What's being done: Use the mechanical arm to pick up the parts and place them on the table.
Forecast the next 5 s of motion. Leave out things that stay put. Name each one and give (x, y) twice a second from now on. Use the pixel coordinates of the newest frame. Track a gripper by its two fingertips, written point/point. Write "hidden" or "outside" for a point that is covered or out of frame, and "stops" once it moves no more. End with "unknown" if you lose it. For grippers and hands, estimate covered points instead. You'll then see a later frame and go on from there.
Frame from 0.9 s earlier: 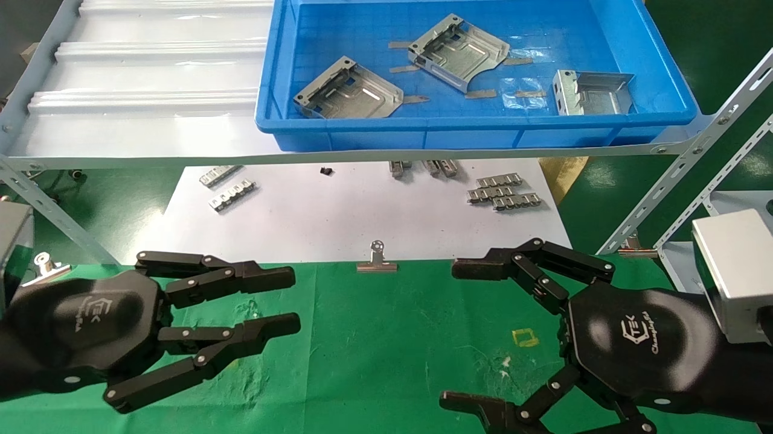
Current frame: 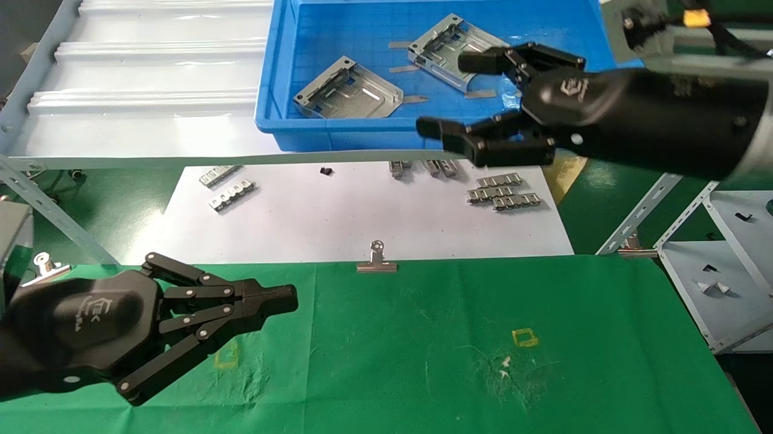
silver sheet-metal bracket: (457, 53) (457, 53) (457, 53) (459, 52) (465, 49) (465, 41) (457, 0) (467, 40) (494, 176) (508, 326) (527, 357)
robot's left gripper: (270, 257)/(270, 253) (270, 257)/(270, 253) (270, 257)/(270, 253) (270, 257)/(270, 253) (270, 257)/(270, 253) (270, 257)/(270, 253) (271, 259)/(269, 251) (270, 273)/(265, 240) (263, 293)/(255, 227) (256, 304)/(247, 221) (255, 305)/(246, 220)
robot's right gripper: (423, 150)/(451, 98) (416, 90)/(449, 54) (425, 72)/(461, 41) (426, 70)/(455, 47) (428, 75)/(442, 65) (429, 56)/(432, 53) (426, 32)/(428, 30) (446, 95)/(446, 92) (478, 238)/(477, 235) (514, 386)/(512, 383) (539, 412)/(538, 409)

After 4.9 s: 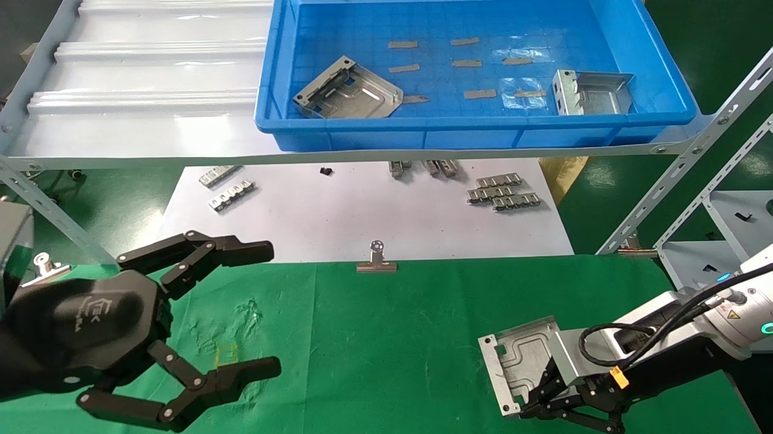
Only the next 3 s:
silver sheet-metal bracket: (525, 364) (532, 328) (533, 320) stops
robot's right gripper: (536, 415)/(535, 412) (537, 385)/(535, 382) (530, 370)/(530, 367) (534, 362)/(532, 356) (510, 325)/(505, 302) (500, 314)/(496, 266) (466, 340)/(464, 279)

